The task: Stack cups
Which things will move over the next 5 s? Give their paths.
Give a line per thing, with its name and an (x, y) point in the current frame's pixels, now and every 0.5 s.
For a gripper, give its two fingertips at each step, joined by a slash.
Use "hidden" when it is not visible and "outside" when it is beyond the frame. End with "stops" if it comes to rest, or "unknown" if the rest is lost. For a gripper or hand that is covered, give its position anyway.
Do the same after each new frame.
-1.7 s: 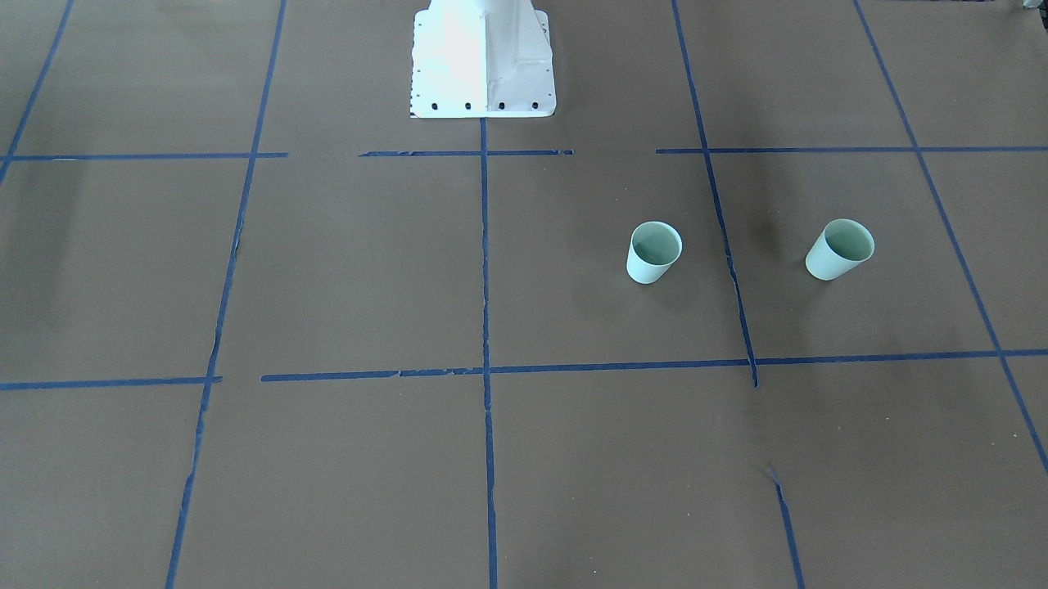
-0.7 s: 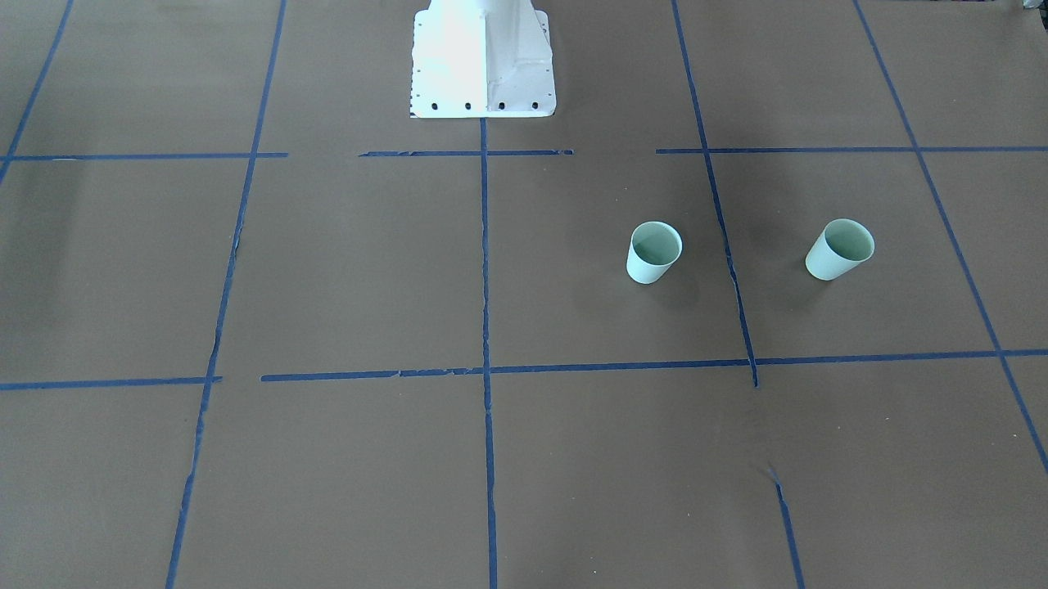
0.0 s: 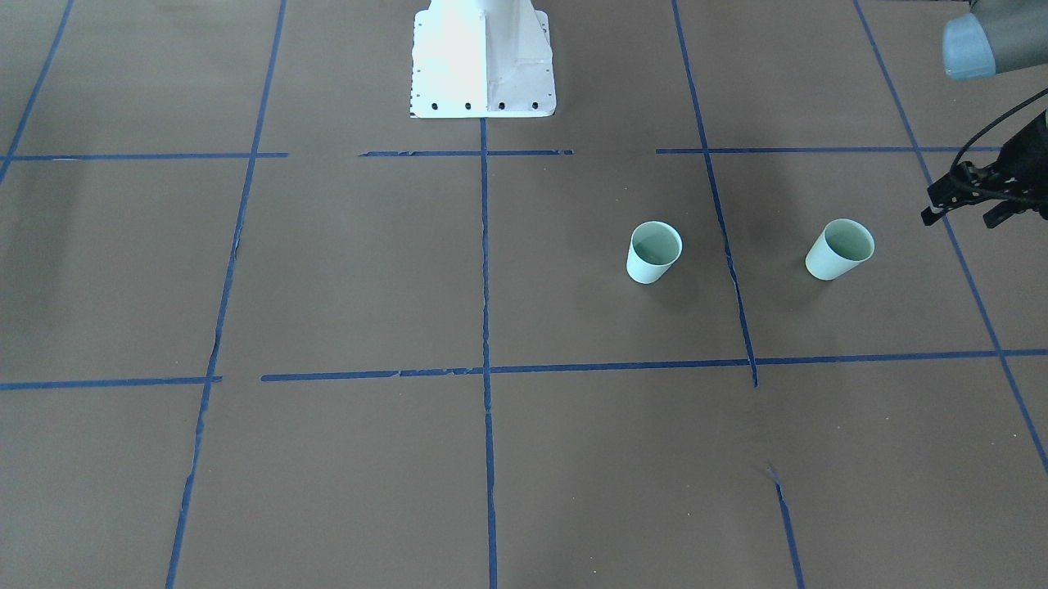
mint green cup: (840, 249) (840, 249) (840, 249) (843, 246) (852, 239) (861, 232) (839, 228) (771, 228) (703, 229) (667, 228) (668, 226)
robot's left gripper: (987, 224)/(929, 221) (924, 242)/(872, 240) (898, 246)/(847, 245) (874, 250)/(842, 249) (854, 248)/(852, 248) (882, 228)/(880, 228) (871, 230)/(869, 230) (730, 236)/(728, 236) (689, 227)/(687, 227) stops

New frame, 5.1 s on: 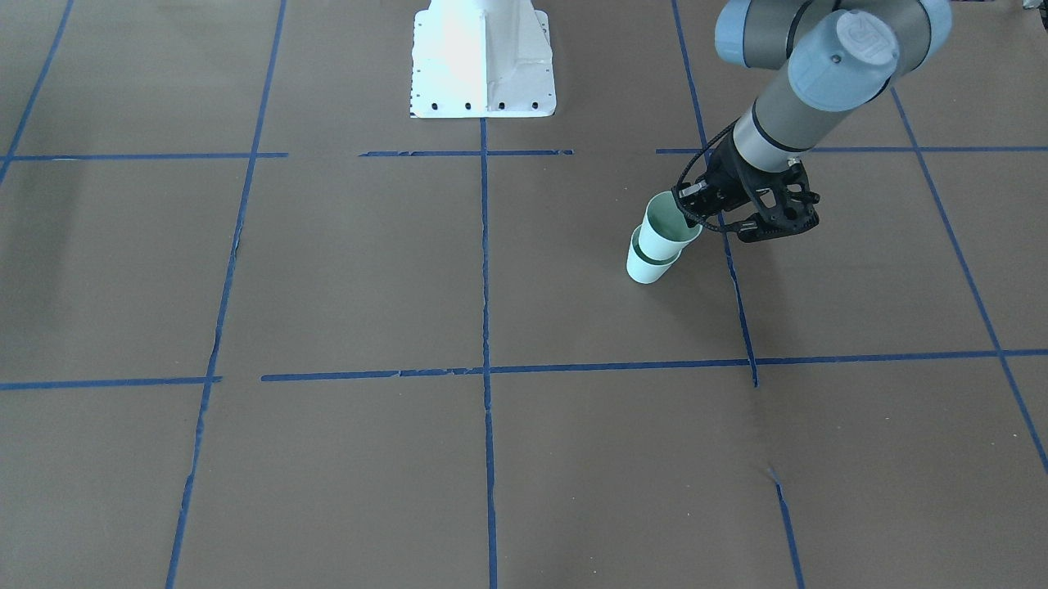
mint green cup: (668, 226) (663, 235) (657, 244) stops
robot's left gripper: (690, 223)/(688, 223) (686, 221)/(684, 222) (694, 220)/(679, 222) (721, 210)/(665, 216) (820, 234)/(756, 231) (995, 256)/(924, 251) outside outside outside stops

